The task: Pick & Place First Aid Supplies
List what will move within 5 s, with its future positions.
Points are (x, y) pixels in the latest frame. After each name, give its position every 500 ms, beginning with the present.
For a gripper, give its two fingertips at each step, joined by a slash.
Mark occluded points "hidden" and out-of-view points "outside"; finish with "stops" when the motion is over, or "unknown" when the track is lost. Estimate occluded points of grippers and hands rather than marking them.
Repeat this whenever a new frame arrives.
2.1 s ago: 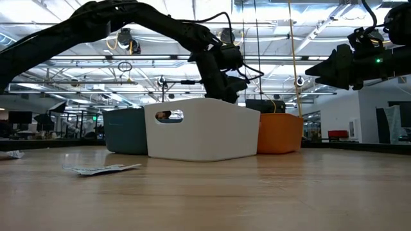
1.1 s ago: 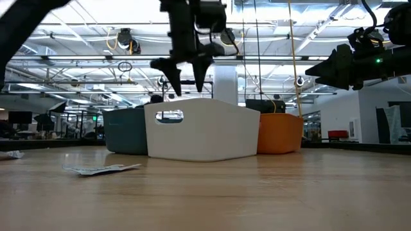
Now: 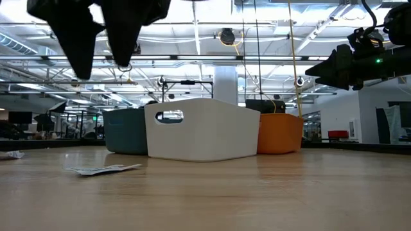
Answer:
flat printed bandage packet: (101, 169) (101, 169) (98, 170) (98, 157) (104, 77) (137, 59) (159, 83) hidden hidden hidden hidden
robot's left gripper: (89, 80)/(124, 68) (90, 150)/(120, 155) (85, 169)/(99, 175) (81, 153)/(81, 153) (95, 60)/(95, 60) (125, 54)/(125, 54) (156, 85)/(156, 85) (184, 99)/(184, 99) (211, 125)/(211, 125) (211, 127)/(215, 126) (213, 115)/(228, 110)

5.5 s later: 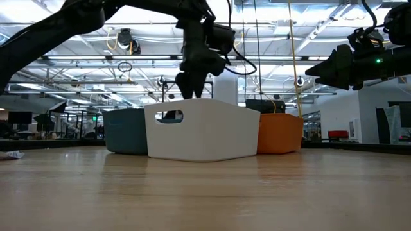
white paper packet: hidden hidden hidden hidden hidden hidden (19, 121) (34, 72) hidden hidden hidden
robot's left gripper: (189, 105)/(198, 98) (188, 88)/(182, 77) (113, 74)/(63, 43) (50, 75)/outside (19, 151)/outside (27, 190)/outside outside (69, 54)/(68, 54) (113, 71)/(113, 71) (175, 84)/(175, 84) (204, 112)/(204, 112)

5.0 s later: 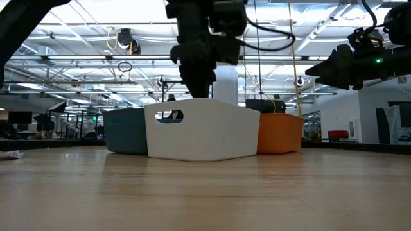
robot's left gripper: (204, 112)/(204, 112) (205, 114)/(202, 112) (189, 99)/(201, 90) (146, 91)/(157, 80) (66, 91)/(63, 80) outside outside outside outside outside outside

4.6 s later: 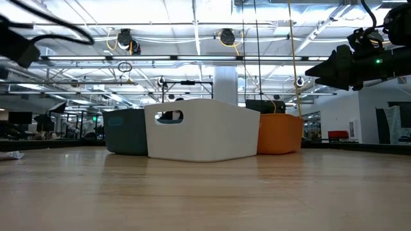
white paper packet: hidden (43, 69) (114, 77) hidden hidden hidden hidden hidden hidden hidden hidden
robot's left gripper: outside outside (133, 79)/(133, 79) (182, 89)/(182, 89) (206, 115)/(207, 115) (200, 117)/(213, 112) (190, 96)/(208, 87) (144, 76)/(162, 64) outside outside outside

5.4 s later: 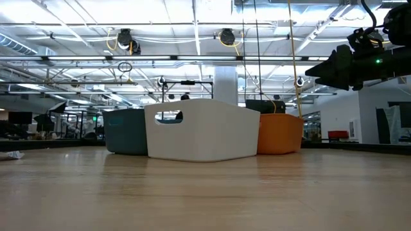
white paper packet: hidden hidden hidden hidden (123, 60) (182, 73) hidden hidden hidden hidden hidden
robot's left gripper: outside outside outside outside (84, 64)/(84, 64) (186, 75)/(187, 75) (196, 115)/(196, 115) (197, 117)/(209, 114) (186, 106)/(202, 99) (158, 95)/(170, 86) (53, 100)/(59, 94)

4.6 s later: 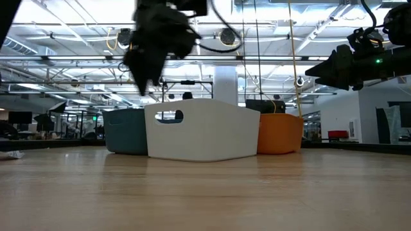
small crinkled white sachet: (10, 155) (10, 155) (10, 155) (7, 156) (8, 139) (12, 110) (37, 95) (95, 99) (152, 104) hidden hidden
robot's left gripper: (141, 96)/(153, 86) (34, 102)/(41, 97) outside (3, 157)/(6, 158) outside outside (31, 93)/(31, 93) (126, 94)/(126, 94) (151, 110)/(151, 110) (162, 128)/(163, 128) (151, 121)/(163, 119)

